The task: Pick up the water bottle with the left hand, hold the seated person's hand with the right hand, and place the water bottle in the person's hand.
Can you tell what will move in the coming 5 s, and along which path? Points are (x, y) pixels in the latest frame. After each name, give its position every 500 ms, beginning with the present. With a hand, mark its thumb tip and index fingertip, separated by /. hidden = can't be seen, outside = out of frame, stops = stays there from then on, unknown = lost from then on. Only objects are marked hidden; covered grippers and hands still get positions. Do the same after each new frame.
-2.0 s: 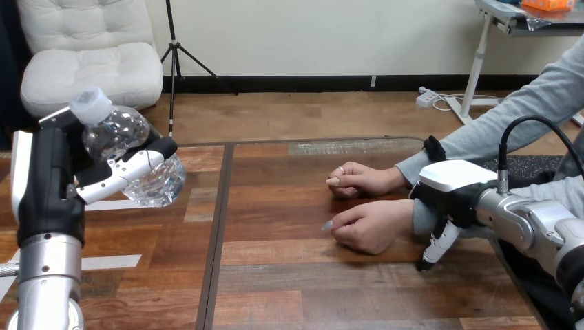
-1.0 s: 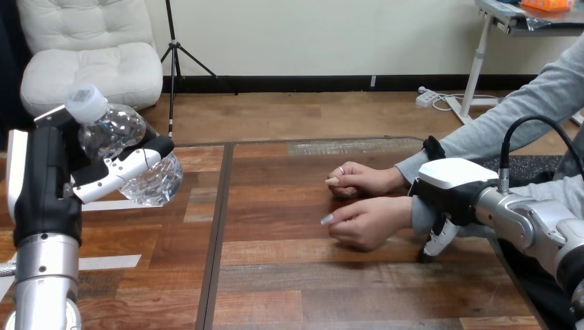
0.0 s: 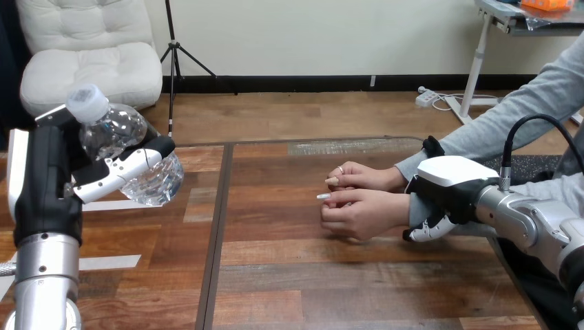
clear plastic water bottle: (127, 148) (127, 146) (127, 146) (127, 146) (127, 146) (127, 146) (127, 146) (129, 148) (137, 153) (143, 155) (145, 155)
left robot hand: (171, 143)/(145, 128) (171, 142)/(145, 127) (171, 142)/(145, 127) (171, 142)/(145, 127) (171, 142)/(145, 127) (171, 142)/(145, 127) (171, 143)/(145, 127) (173, 144)/(148, 129) (179, 148)/(156, 134) (185, 150)/(163, 137) (187, 151)/(164, 137)
right robot hand: (406, 236)/(408, 201) (403, 229)/(407, 199) (403, 226)/(406, 195) (402, 225)/(405, 194) (402, 225)/(405, 193) (402, 225)/(405, 193) (401, 222)/(404, 191) (401, 219)/(403, 188) (401, 216)/(403, 185) (397, 210)/(400, 179) (395, 208)/(397, 177)
human hand on the left: (319, 197)/(325, 211) (318, 192)/(320, 203) (316, 190)/(318, 199) (315, 189)/(317, 197) (314, 188)/(316, 196) (313, 189)/(315, 196) (313, 187)/(312, 194) (312, 183)/(308, 194) (312, 177)/(301, 201) (309, 168)/(294, 209) (308, 166)/(297, 211)

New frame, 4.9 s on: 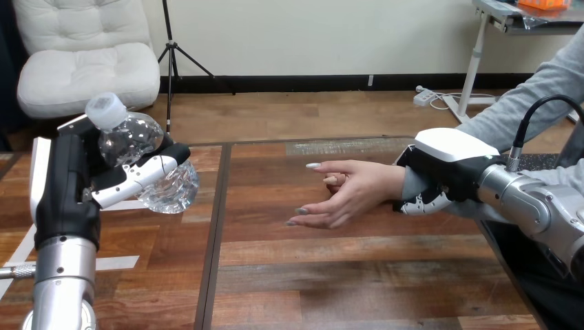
clear plastic water bottle: (144, 155) (148, 156) (154, 157) (161, 158) (166, 158) (174, 160) (180, 160) (183, 160) (186, 159) (193, 157) (204, 155)
left robot hand: (186, 150)/(163, 137) (190, 152)/(167, 138) (194, 153)/(172, 139) (201, 155)/(179, 140) (205, 156)/(184, 141) (213, 158)/(192, 142) (219, 158)/(198, 143) (223, 158)/(202, 143) (226, 158)/(205, 142) (232, 156)/(212, 141) (242, 154)/(222, 139)
right robot hand: (395, 208)/(398, 177) (393, 208)/(396, 178) (390, 209)/(393, 179) (387, 209)/(389, 180) (380, 211)/(382, 180) (371, 208)/(375, 178) (369, 204)/(370, 173) (370, 201)/(367, 169) (371, 199)/(365, 166) stops
human hand on the left: (308, 166)/(297, 211) (307, 168)/(295, 212) (305, 170)/(293, 214) (302, 172)/(290, 215) (299, 174)/(286, 216) (295, 171)/(281, 210) (291, 165)/(276, 202) (287, 160)/(273, 196) (284, 156)/(270, 191) stops

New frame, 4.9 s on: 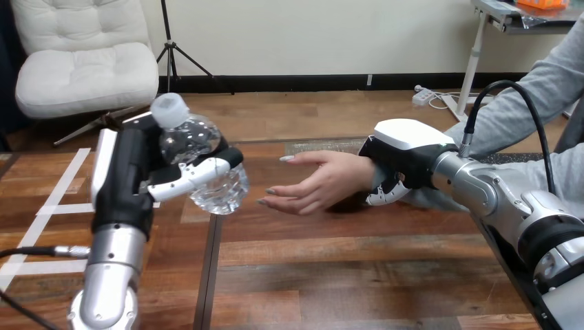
clear plastic water bottle: (201, 156) (217, 153) (233, 152) (244, 153) (251, 156) (256, 158) (261, 160) (264, 164) (265, 170) (267, 175) (269, 182)
left robot hand: (239, 155)/(219, 139) (253, 152)/(235, 137) (268, 152)/(251, 136) (279, 153)/(261, 137) (286, 156)/(268, 139) (292, 159)/(274, 142) (296, 161)/(278, 144) (298, 165)/(281, 148) (300, 170)/(281, 153) (302, 175)/(282, 158) (302, 183)/(284, 165)
right robot hand: (368, 201)/(362, 167) (363, 201)/(359, 167) (359, 201)/(357, 167) (356, 202)/(354, 168) (351, 203)/(351, 169) (348, 203)/(349, 170) stops
human hand on the left: (282, 160)/(267, 191) (281, 160)/(271, 196) (281, 160)/(283, 206) (283, 161)/(291, 215) (285, 166)/(293, 214) (287, 168)/(293, 214) (290, 169)/(292, 213) (291, 170)/(291, 214) (292, 171)/(288, 214) (293, 171)/(286, 215) (292, 175)/(285, 222)

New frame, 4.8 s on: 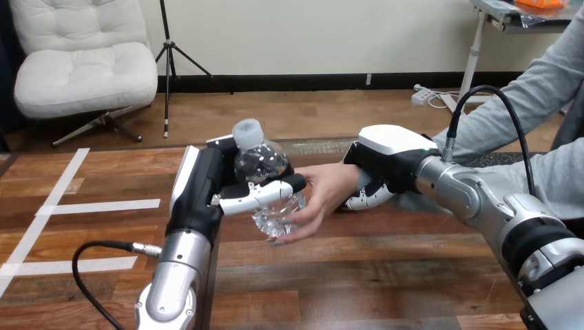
clear plastic water bottle: (269, 180) (269, 186) (270, 183) (270, 175) (270, 166) (272, 161) (274, 156) (275, 151) stops
left robot hand: (302, 181)/(284, 163) (302, 185)/(284, 169) (304, 182)/(286, 167) (304, 175)/(285, 159) (304, 168)/(284, 151) (305, 163)/(286, 147) (307, 159)/(288, 142) (308, 156)/(290, 139) (309, 154)/(292, 137) (314, 150)/(293, 124) (320, 146)/(294, 108)
human hand on the left: (292, 173)/(287, 219) (291, 177)/(282, 226) (292, 179)/(270, 221) (292, 176)/(266, 215) (292, 174)/(261, 209) (292, 172)/(258, 205) (293, 169)/(259, 196) (293, 167)/(260, 190) stops

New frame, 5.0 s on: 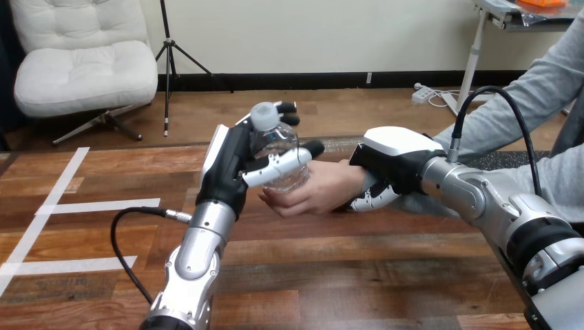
clear plastic water bottle: (278, 153) (282, 151) (283, 151) (285, 142) (286, 135) (285, 130) (290, 142) (293, 154) (296, 162) (300, 169) (306, 176)
left robot hand: (320, 146)/(294, 108) (309, 121)/(287, 93) (298, 113)/(285, 90) (288, 104)/(278, 79) (272, 88)/(268, 60) (240, 88)/(242, 57) (200, 101)/(204, 70) (159, 109)/(168, 76) (146, 120)/(162, 86) (139, 132)/(162, 99) (136, 145)/(165, 112)
right robot hand: (349, 206)/(352, 173) (349, 206)/(352, 173) (349, 206)/(352, 173) (349, 205)/(352, 172) (348, 204)/(353, 170) (331, 209)/(355, 164) (337, 204)/(353, 166) (341, 202)/(352, 160) (351, 186)/(357, 145) (363, 167)/(365, 127) (376, 154)/(371, 116)
human hand on the left: (294, 166)/(263, 189) (295, 164)/(264, 187) (295, 164)/(264, 187) (295, 160)/(266, 181) (294, 156)/(267, 172) (293, 153)/(265, 166) (299, 162)/(273, 176) (302, 169)/(276, 187) (305, 175)/(280, 194) (310, 181)/(285, 200) (315, 187)/(291, 205)

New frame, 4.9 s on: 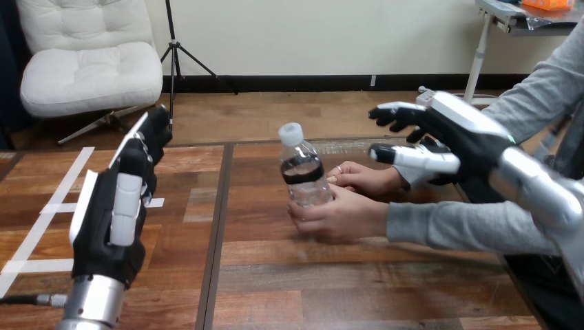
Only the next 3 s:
clear plastic water bottle: (304, 175) (313, 178) (322, 182) stops
left robot hand: (134, 142)/(162, 108) (145, 156)/(176, 124) (156, 170)/(191, 140) (158, 173)/(193, 144) (155, 166)/(189, 131) (153, 158)/(187, 114) (152, 157)/(186, 112)
right robot hand: (372, 152)/(371, 113) (390, 161)/(368, 126) (408, 170)/(364, 140) (425, 174)/(370, 137) (440, 166)/(379, 118) (445, 155)/(378, 103) (442, 155)/(374, 106)
human hand on the left: (313, 186)/(289, 205) (321, 189)/(296, 207) (329, 192)/(303, 208) stops

